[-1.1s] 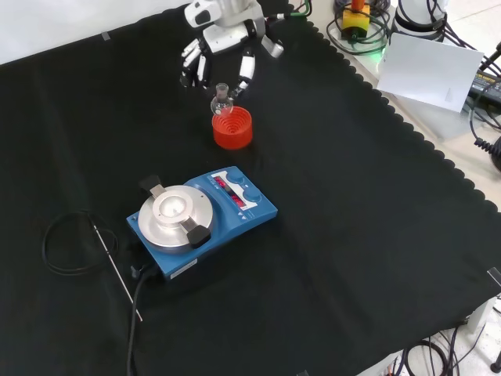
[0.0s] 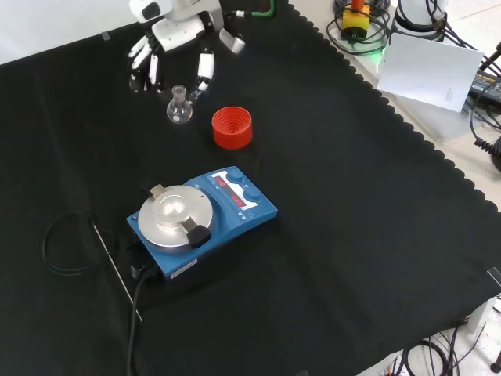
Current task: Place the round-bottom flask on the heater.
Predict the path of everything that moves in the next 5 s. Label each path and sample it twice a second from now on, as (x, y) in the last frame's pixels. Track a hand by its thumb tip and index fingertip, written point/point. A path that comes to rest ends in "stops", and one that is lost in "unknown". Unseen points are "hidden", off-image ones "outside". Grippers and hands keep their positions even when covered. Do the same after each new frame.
clear glass round-bottom flask: (179, 107) (174, 134) (169, 149) (167, 161) (176, 171) (178, 181) (177, 187) (175, 192) (174, 197) stops
white robot hand: (189, 102)/(170, 99) (184, 128)/(164, 127) (179, 143)/(159, 143) (177, 155)/(156, 155) (186, 166)/(165, 166) (189, 175)/(167, 177) (188, 181)/(166, 183) (187, 185)/(165, 188) (186, 190)/(163, 194) (186, 191)/(158, 197) (187, 191)/(153, 199)

